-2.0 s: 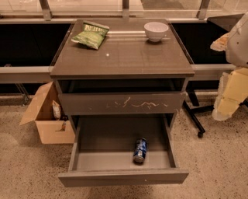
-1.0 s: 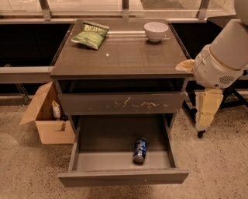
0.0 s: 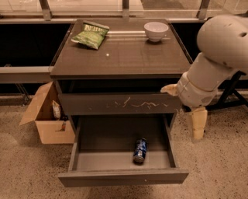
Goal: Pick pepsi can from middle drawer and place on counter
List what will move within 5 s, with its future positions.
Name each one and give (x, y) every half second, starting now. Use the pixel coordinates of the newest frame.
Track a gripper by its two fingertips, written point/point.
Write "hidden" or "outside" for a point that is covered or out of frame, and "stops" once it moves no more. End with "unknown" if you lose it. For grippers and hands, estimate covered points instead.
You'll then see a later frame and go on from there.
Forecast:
robot gripper: (161, 91)/(196, 141) (156, 98)/(194, 144) (152, 105)/(191, 148) (146, 114)/(186, 150) (140, 123)/(181, 152) (136, 128)/(176, 154) (132, 134)/(172, 157) (130, 138)/(168, 159) (129, 141)/(166, 160) (128, 144)/(164, 160) (131, 150)/(155, 164)

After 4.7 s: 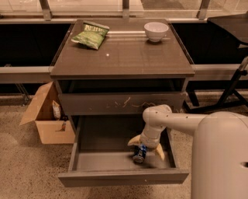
blue pepsi can: (140, 150) (142, 151) (145, 150) (146, 145) (148, 136) (146, 133) (141, 125) (139, 113) (139, 109) (141, 96) (144, 77)
robot gripper: (128, 145)/(163, 160) (133, 153)/(153, 163) (136, 153)/(152, 161) (137, 149)/(153, 157) (139, 141)/(156, 150) (136, 139)/(153, 148) (131, 133)/(148, 142) (127, 121)/(146, 132) (127, 117)/(146, 128) (128, 105)/(146, 117) (129, 85)/(147, 99)

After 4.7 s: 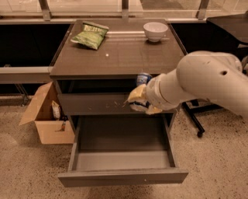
blue pepsi can: (141, 92) (145, 69) (146, 61) (147, 58) (148, 47) (146, 38) (142, 34) (135, 30) (131, 35) (129, 41) (130, 45)
robot gripper: (128, 101)/(146, 113) (130, 78)/(148, 92) (131, 69)/(147, 84) (133, 64)/(147, 80) (135, 49)/(147, 68) (134, 39)/(145, 59) (131, 31)/(140, 53) (125, 24)/(133, 47) (121, 27)/(127, 50) (120, 32)/(124, 55) (122, 36)/(124, 58)

